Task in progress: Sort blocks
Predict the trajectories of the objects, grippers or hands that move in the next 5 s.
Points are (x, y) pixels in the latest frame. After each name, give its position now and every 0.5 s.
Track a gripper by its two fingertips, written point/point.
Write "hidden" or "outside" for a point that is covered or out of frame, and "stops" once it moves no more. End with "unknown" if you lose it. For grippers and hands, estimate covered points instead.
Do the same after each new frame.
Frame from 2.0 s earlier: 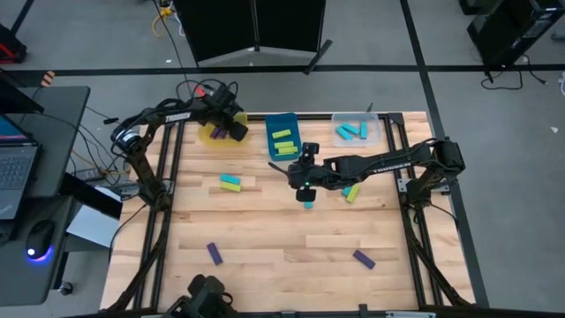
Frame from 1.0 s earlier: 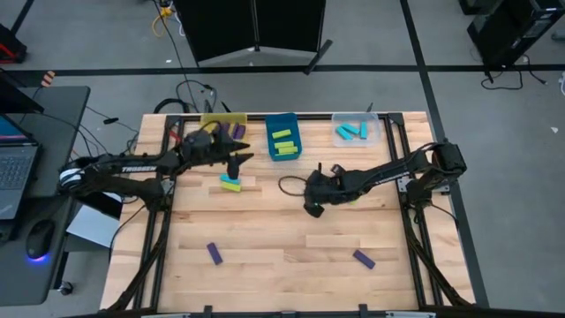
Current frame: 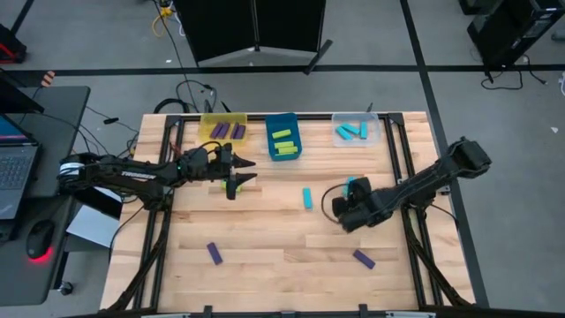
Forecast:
robot's left gripper: (256, 164)/(257, 174) (256, 164)/(257, 174) (256, 164)/(257, 174) (256, 164)/(257, 174) (256, 164)/(257, 175) (256, 164)/(257, 175) (256, 164)/(257, 175) (255, 161)/(257, 170) (253, 150)/(256, 159) stops
robot's right gripper: (352, 199)/(352, 199) (352, 193)/(352, 193) (349, 192)/(352, 192) (343, 187)/(356, 187) (344, 186)/(353, 185) (332, 176)/(337, 173) (299, 139)/(301, 133) (322, 125)/(325, 120) (352, 129)/(356, 126) (356, 126)/(361, 124) (357, 129)/(362, 127)

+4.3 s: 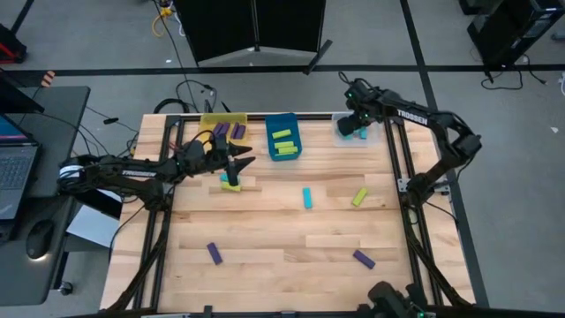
robot's left gripper: (253, 148)/(256, 157) (252, 149)/(255, 157) (252, 150)/(255, 158) (252, 153)/(255, 160) (253, 152)/(254, 159) (242, 175)/(242, 177) (241, 186)/(240, 193) (241, 182)/(239, 192) (239, 186)/(237, 196) (239, 189)/(238, 195) (253, 181)/(252, 186)
robot's right gripper: (354, 125)/(359, 123) (357, 129)/(361, 127) (356, 131)/(361, 128) (355, 129)/(361, 126) (338, 122)/(341, 120) (318, 140)/(319, 139) stops

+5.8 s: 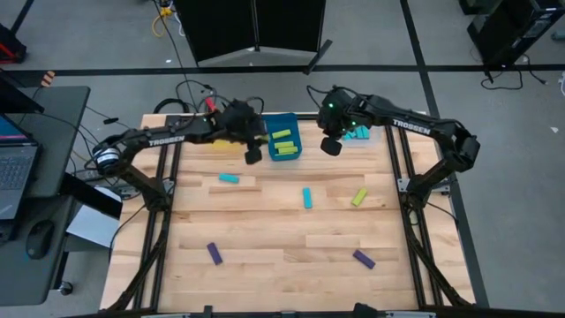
lime green block: (260, 137) (272, 131) (281, 125) (279, 124) (278, 125) hidden (278, 125) stops
robot's left gripper: (268, 136)/(269, 142) (281, 122)/(282, 127) (288, 124)/(289, 128) (284, 122)/(285, 127) (284, 123)/(286, 130) (287, 115)/(288, 119) (285, 114)/(285, 115) (269, 129)/(269, 129) (263, 145)/(264, 145) stops
robot's right gripper: (323, 134)/(324, 134) (326, 143)/(326, 143) (327, 144)/(327, 144) (325, 143)/(325, 142) (325, 143)/(326, 143) (325, 142)/(325, 142) (316, 144)/(316, 144) (311, 159)/(311, 158) (315, 185)/(317, 182) (337, 244)/(340, 236) (361, 269)/(366, 259)

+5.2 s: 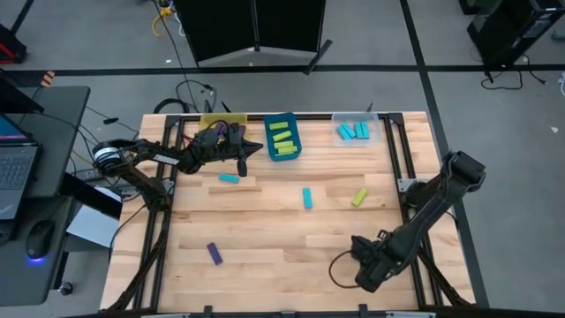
purple block: hidden hidden hidden hidden hidden hidden (305, 161) (304, 158) (302, 156) (301, 152) (298, 144)
robot's left gripper: (264, 145)/(264, 146) (264, 145)/(264, 146) (264, 145)/(264, 146) (264, 146)/(264, 146) (265, 152)/(265, 152) (275, 156)/(275, 159) (289, 155)/(292, 160) (300, 154)/(303, 160) (300, 156)/(301, 159) (299, 156)/(300, 158) (298, 147)/(298, 148)
robot's right gripper: (367, 270)/(373, 260) (368, 271)/(374, 260) (370, 272)/(373, 264) (367, 261)/(369, 255) (334, 209)/(337, 203) (312, 173)/(313, 167) (311, 166)/(312, 160) (310, 163)/(311, 157) (308, 161)/(309, 155) (308, 162)/(309, 154) (309, 157)/(312, 146)

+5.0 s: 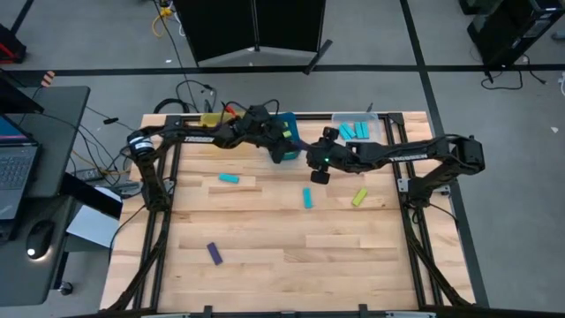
purple block: (298, 144) (272, 128) hidden hidden hidden hidden hidden hidden hidden (233, 133) hidden
yellow plastic container: (223, 131) (223, 131) (221, 131) (211, 131) (208, 131) (211, 132) stops
purple block: hidden (216, 131) (215, 131) (208, 131) stops
purple block: hidden (234, 131) hidden (218, 133) hidden hidden (222, 133) stops
purple block: hidden (240, 132) hidden (223, 135) hidden hidden hidden hidden (227, 134) stops
robot's left gripper: (298, 147)/(298, 148) (271, 128)/(272, 130) (237, 131)/(239, 133) (228, 126)/(230, 128) (203, 129)/(205, 131) (219, 132)/(221, 134) (220, 126)/(222, 128) (222, 134)/(224, 136) (225, 125)/(231, 131) (225, 120)/(231, 126) (233, 127)/(236, 131)
robot's right gripper: (309, 157)/(312, 146) (315, 146)/(319, 135) (318, 149)/(322, 139) (318, 150)/(322, 140) (319, 150)/(322, 140) (319, 150)/(322, 140) (319, 150)/(323, 140) (320, 150)/(323, 141) (320, 150)/(323, 140) (321, 148)/(324, 138) (317, 153)/(319, 147)

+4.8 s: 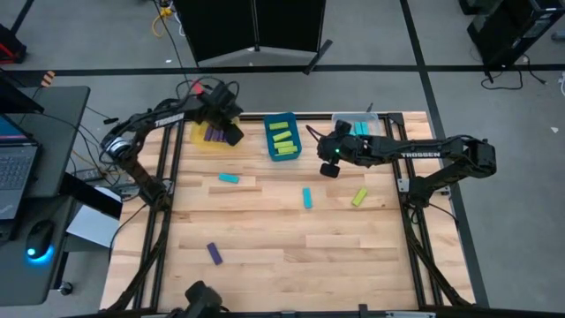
cyan block: (307, 198) (307, 198) (307, 198) (307, 198) (307, 198) hidden hidden (323, 188) hidden hidden hidden
robot's left gripper: (231, 127)/(236, 133) (241, 128)/(243, 132) (257, 146)/(258, 150) (264, 154)/(264, 157) stops
robot's right gripper: (321, 149)/(323, 140) (313, 154)/(313, 153) (307, 157)/(307, 157) (306, 166)/(307, 164) (306, 183)/(312, 177) (303, 194)/(314, 188) (305, 195)/(312, 190) (310, 179)/(314, 175) (340, 124)/(346, 122) (344, 128)/(349, 126) (343, 129)/(350, 126)

